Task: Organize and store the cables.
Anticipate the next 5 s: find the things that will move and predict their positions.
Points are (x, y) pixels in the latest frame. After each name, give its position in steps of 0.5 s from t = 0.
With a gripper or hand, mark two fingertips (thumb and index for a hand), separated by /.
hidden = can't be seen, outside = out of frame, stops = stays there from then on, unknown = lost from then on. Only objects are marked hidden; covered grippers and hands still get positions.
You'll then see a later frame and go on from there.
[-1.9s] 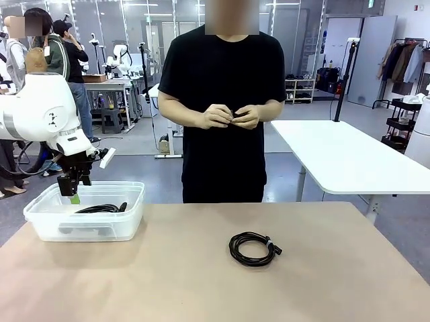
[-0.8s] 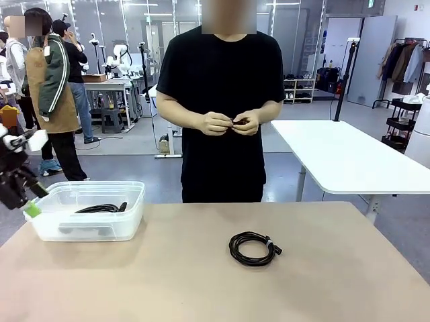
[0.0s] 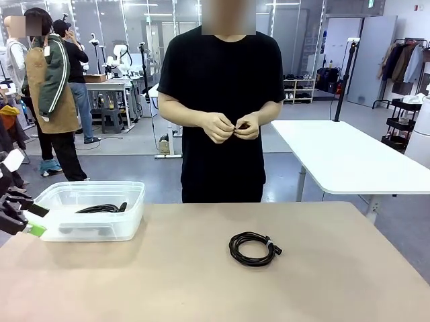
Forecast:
coiled black cable: (255, 249) (255, 249) (255, 249) (255, 249) (255, 249) (255, 249) (255, 249) (254, 249) (244, 242) (223, 238) (192, 247)
hand on the left: (232, 125)/(234, 129) (233, 127)/(234, 132) (235, 127)/(237, 131) (238, 127)/(240, 131) (239, 135)/(240, 141) (233, 170)/(228, 176) (207, 193)/(205, 200) (196, 191)/(194, 199) (197, 192)/(196, 200) stops
hand on the right: (236, 126)/(234, 131) (237, 127)/(236, 132) (239, 127)/(238, 132) (241, 126)/(241, 132) (244, 133)/(246, 138) (245, 160)/(255, 170) outside outside outside outside (271, 195)/(277, 199)
robot's right gripper: outside outside/(419, 226) (351, 208)/(327, 217) (314, 223)/(289, 230) (294, 231)/(269, 238) (285, 240)/(260, 247) (276, 245)/(259, 250) (271, 246)/(261, 249) (270, 243)/(266, 244) (245, 231)/(240, 232) (210, 243)/(204, 244)

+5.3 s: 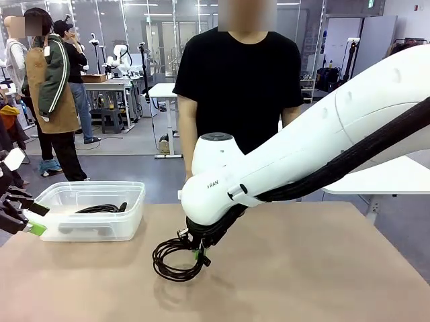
coiled black cable: (180, 260) (181, 271) stops
coiled black cable: hidden (296, 215) (305, 232) (314, 248) stops
hand on the left: (200, 193)/(199, 200) outside outside (204, 191)/(202, 199) (196, 198)/(194, 205) (184, 201)/(181, 208) (188, 197)/(186, 203) (202, 192)/(200, 199) (200, 190)/(198, 198) (181, 188)/(179, 197) outside
hand on the right: outside (294, 205)/(300, 217) outside outside outside (261, 185)/(265, 190) (257, 191)/(259, 199) (268, 195)/(269, 201) (275, 197)/(278, 203) (253, 199)/(256, 204) (229, 199)/(232, 204)
robot's left gripper: (43, 231)/(47, 212) (43, 231)/(47, 212) (43, 231)/(47, 212) (43, 231)/(47, 212) (43, 231)/(47, 212) (43, 231)/(47, 212) (44, 232)/(48, 213) (108, 239)/(105, 220) (169, 242)/(156, 226) (194, 248)/(180, 229) (203, 250)/(188, 232)
robot's right gripper: (201, 256)/(196, 257) (213, 259)/(186, 264) (210, 258)/(186, 262) (216, 246)/(187, 250) (250, 221)/(223, 225) (316, 215)/(298, 221) (380, 211)/(376, 226) (408, 229)/(414, 251) (417, 230)/(427, 256) (412, 232)/(422, 258) (413, 233)/(422, 258)

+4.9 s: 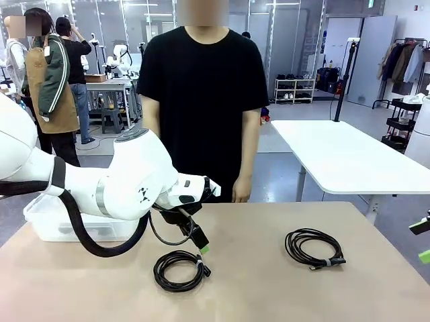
coiled black cable: (181, 271) (181, 271) (181, 271) (181, 271) (181, 271) (180, 270) (178, 269) (172, 259) (144, 219) (97, 201) (82, 199)
hand on the right: (233, 199)/(236, 204) (223, 198)/(227, 203) (230, 197)/(233, 203) (237, 197)/(240, 202) stops
robot's left gripper: (204, 251)/(189, 233) (202, 249)/(186, 232) (207, 252)/(179, 244) (222, 253)/(192, 256) (219, 258)/(190, 262) (204, 270)/(202, 271) (201, 270)/(199, 270) (197, 262)/(192, 262) (172, 218)/(167, 218) (123, 200)/(118, 199) (104, 202)/(100, 201)

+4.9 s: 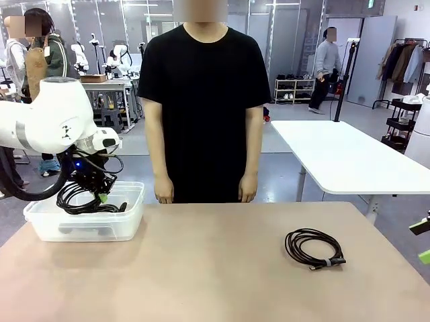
coiled black cable: (80, 198) (91, 205) (99, 211) stops
robot's left gripper: (104, 200)/(100, 199) (114, 208)/(103, 206) (121, 206)/(100, 201) (120, 208)/(96, 202) (118, 210)/(99, 205) (118, 209)/(99, 204) (129, 184)/(109, 178) (94, 187)/(81, 179) (41, 214)/(43, 197) (39, 225)/(43, 208) (39, 227)/(42, 209)

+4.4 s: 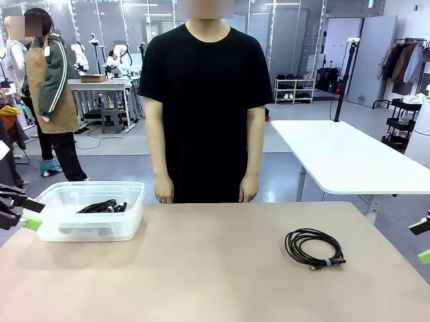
coiled black cable: (314, 248) (314, 248) (314, 248) (314, 248) (314, 248) (314, 248) (314, 248) (314, 242) (303, 229) (271, 220) (235, 238)
robot's right gripper: (413, 233)/(422, 258) (413, 233)/(422, 258) (394, 228)/(408, 256) (335, 234)/(350, 262) (330, 247)/(343, 274) (324, 250)/(335, 276) (326, 263)/(329, 270) (325, 261)/(327, 266) (319, 244)/(320, 248) (272, 228)/(273, 232) (223, 248)/(223, 252)

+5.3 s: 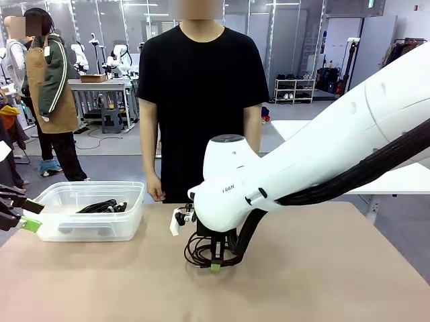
coiled black cable: (214, 249) (213, 253) (213, 257) stops
robot's left gripper: (38, 227)/(42, 210) (38, 227)/(42, 210) (42, 228)/(46, 210) (82, 225)/(85, 207) (138, 230)/(136, 211) (187, 249)/(180, 226) (208, 261)/(201, 235) (220, 282)/(214, 256) (214, 289)/(210, 263) (214, 285)/(213, 273) (212, 280)/(211, 278)
robot's right gripper: (216, 263)/(215, 268) (214, 258)/(212, 277) (225, 240)/(219, 263) (272, 230)/(266, 252) (326, 220)/(325, 242) (389, 221)/(398, 247) outside outside stops

